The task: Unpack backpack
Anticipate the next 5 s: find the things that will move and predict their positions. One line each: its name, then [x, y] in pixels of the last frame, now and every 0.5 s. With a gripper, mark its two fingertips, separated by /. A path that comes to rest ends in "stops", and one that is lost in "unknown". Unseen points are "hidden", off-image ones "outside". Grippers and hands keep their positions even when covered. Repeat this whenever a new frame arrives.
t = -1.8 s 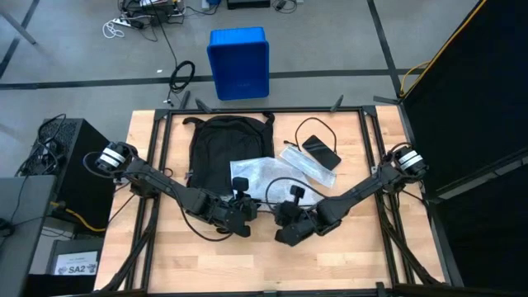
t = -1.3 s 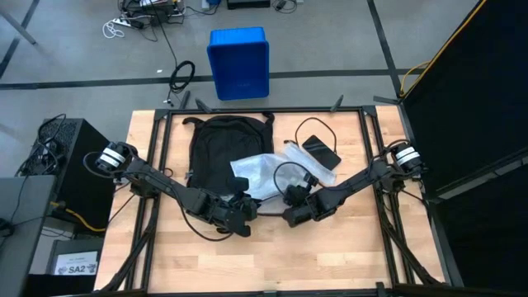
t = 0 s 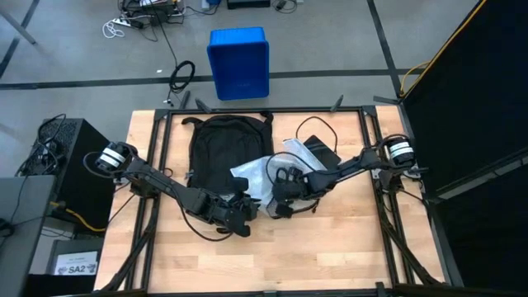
large white mesh zipper pouch: [274, 185] [274, 185] [274, 185] [274, 185] [274, 185] [274, 185] [275, 185] [277, 181] [279, 183] [285, 183] [293, 180]
small white mesh pouch: [308, 161] [308, 161] [308, 161] [308, 161] [308, 161] [308, 161] [309, 161] [309, 161] [309, 161] [313, 160] [320, 155]
robot's left gripper: [261, 200]/[261, 202] [261, 200]/[261, 202] [261, 200]/[261, 202] [261, 200]/[261, 202] [261, 200]/[262, 202] [263, 200]/[263, 202] [264, 200]/[264, 202] [262, 187]/[262, 188] [259, 177]/[260, 179] [260, 178]/[261, 179] [274, 163]/[274, 165]
robot's right gripper: [279, 194]/[279, 193] [280, 223]/[280, 223] [312, 195]/[312, 195] [339, 201]/[340, 200] [322, 207]/[326, 199] [278, 214]/[279, 208] [279, 189]/[280, 186] [289, 179]/[290, 178] [290, 198]/[290, 197] [309, 191]/[310, 190] [308, 179]/[309, 178]

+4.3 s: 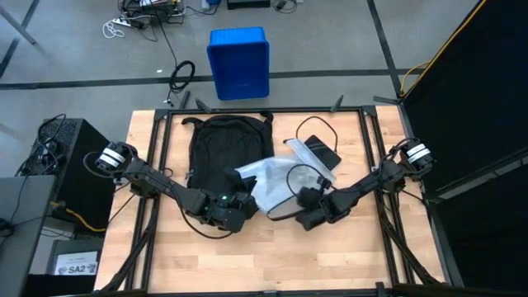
large white mesh zipper pouch: [280, 185] [293, 181] [294, 178] [294, 178] [293, 182] [291, 184] [285, 186] [285, 186] [286, 185] [287, 181] [286, 178]
small white mesh pouch: [310, 161] [317, 158] [325, 150] [328, 154] stops
robot's left gripper: [256, 176]/[257, 178] [269, 166]/[269, 167] [280, 176]/[280, 178] [283, 174]/[281, 182] [284, 181]/[282, 189] [284, 178]/[281, 186] [278, 169]/[276, 180] [278, 179]/[275, 190] [282, 183]/[281, 188] [283, 176]/[283, 176] [288, 173]/[288, 173]
robot's right gripper: [303, 195]/[303, 194] [309, 184]/[310, 183] [307, 174]/[308, 173] [293, 181]/[294, 180] [281, 177]/[281, 176] [279, 179]/[279, 179] [276, 180]/[276, 180] [273, 179]/[273, 179] [271, 181]/[271, 181] [279, 188]/[279, 188] [298, 199]/[298, 199]

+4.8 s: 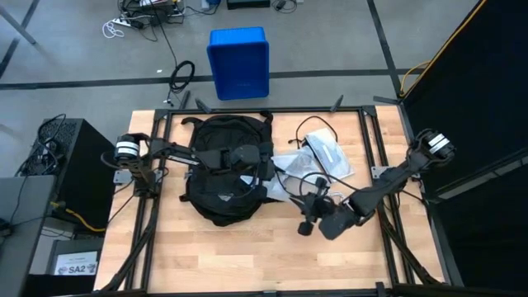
large white mesh zipper pouch: [286, 177] [286, 179] [284, 181] [279, 183] [275, 185] [273, 186] [271, 186] stops
black backpack: [230, 169] [230, 169] [229, 170] [224, 171] [220, 172] [217, 172] [213, 173] stops
robot's left gripper: [286, 172]/[286, 172] [290, 176]/[290, 176] [288, 182]/[288, 182] [286, 188]/[286, 188] [285, 191]/[285, 191] [283, 192]/[283, 192] [282, 191]/[282, 191] [283, 190]/[283, 190] [285, 190]/[285, 190] [282, 194]/[282, 194] [275, 190]/[275, 190]
robot's right gripper: [290, 197]/[290, 197] [306, 198]/[306, 197] [301, 192]/[306, 183] [293, 182]/[300, 172] [275, 183]/[281, 173] [276, 178]/[276, 177] [279, 183]/[279, 182] [279, 178]/[283, 170] [276, 182]/[282, 169] [282, 209]/[285, 196] [285, 219]/[288, 207]

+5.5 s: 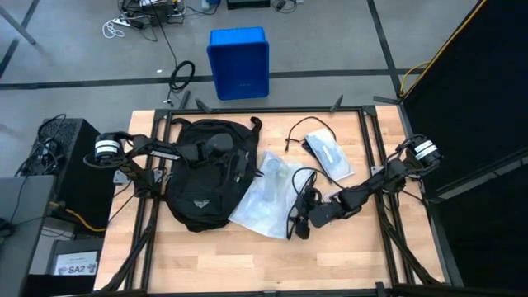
large white mesh zipper pouch: [269, 196] [272, 197] [274, 198] [281, 197] [291, 195] [290, 197] [285, 201] stops
robot's left gripper: [264, 175]/[264, 175] [264, 164]/[264, 164] [271, 162]/[271, 162] [278, 170]/[278, 170] stops
robot's right gripper: [285, 217]/[288, 205] [289, 195]/[294, 184] [291, 191]/[296, 180] [293, 189]/[298, 177] [291, 177]/[298, 166] [288, 177]/[291, 172] [287, 189]/[289, 183] [296, 191]/[298, 186] [333, 197]/[337, 193] [329, 202]/[339, 190] [296, 197]/[300, 186]

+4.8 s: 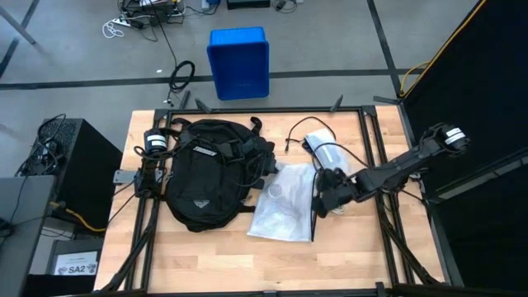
large white mesh zipper pouch: [284, 202] [283, 200] [282, 205] [279, 210] [276, 215] [281, 217] [290, 217] [295, 214] [298, 210] [292, 201] [288, 196]
robot's left gripper: [279, 171]/[279, 171] [279, 168]/[279, 168] [267, 164]/[267, 164] [262, 176]/[262, 176] [257, 199]/[257, 199] [261, 226]/[261, 226] [279, 221]/[279, 221] [282, 214]/[282, 214] [279, 211]/[279, 211] [280, 221]/[280, 221] [270, 221]/[270, 221]
robot's right gripper: [310, 197]/[317, 185] [287, 201]/[291, 190] [286, 206]/[289, 193] [284, 217]/[286, 203] [285, 218]/[286, 205] [289, 230]/[289, 215] [294, 225]/[295, 209] [296, 229]/[297, 212] [301, 217]/[302, 209] [293, 203]/[295, 195] [290, 206]/[291, 198]

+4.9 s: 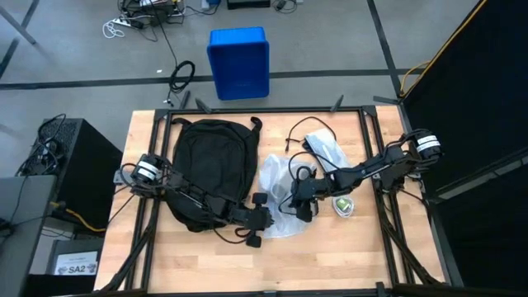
small white mesh pouch: [328, 155] [328, 155] [328, 154] [325, 153] [320, 153] stops
coiled white cable: [343, 206] [343, 206] [343, 206] [343, 206] [343, 206] [344, 207] [347, 209] [354, 213] stops
small green and white item: [343, 204] [343, 204] [343, 204] hidden hidden hidden hidden hidden [355, 211] stops
robot's left gripper: [273, 221]/[273, 221] [268, 219]/[268, 219] [267, 220]/[267, 220] [267, 220]/[267, 220] [267, 220]/[267, 220] [271, 221]/[271, 221] [272, 221]/[272, 221] [272, 221]/[272, 221] [273, 223]/[273, 223] [272, 225]/[272, 225] [260, 216]/[260, 216]
robot's right gripper: [289, 205]/[291, 197] [298, 204]/[299, 197] [323, 196]/[325, 189] [347, 195]/[352, 188] [345, 197]/[354, 183] [318, 206]/[320, 191] [338, 206]/[339, 198] [340, 206]/[341, 202] [326, 212]/[326, 211] [303, 218]/[303, 218] [297, 218]/[297, 218]

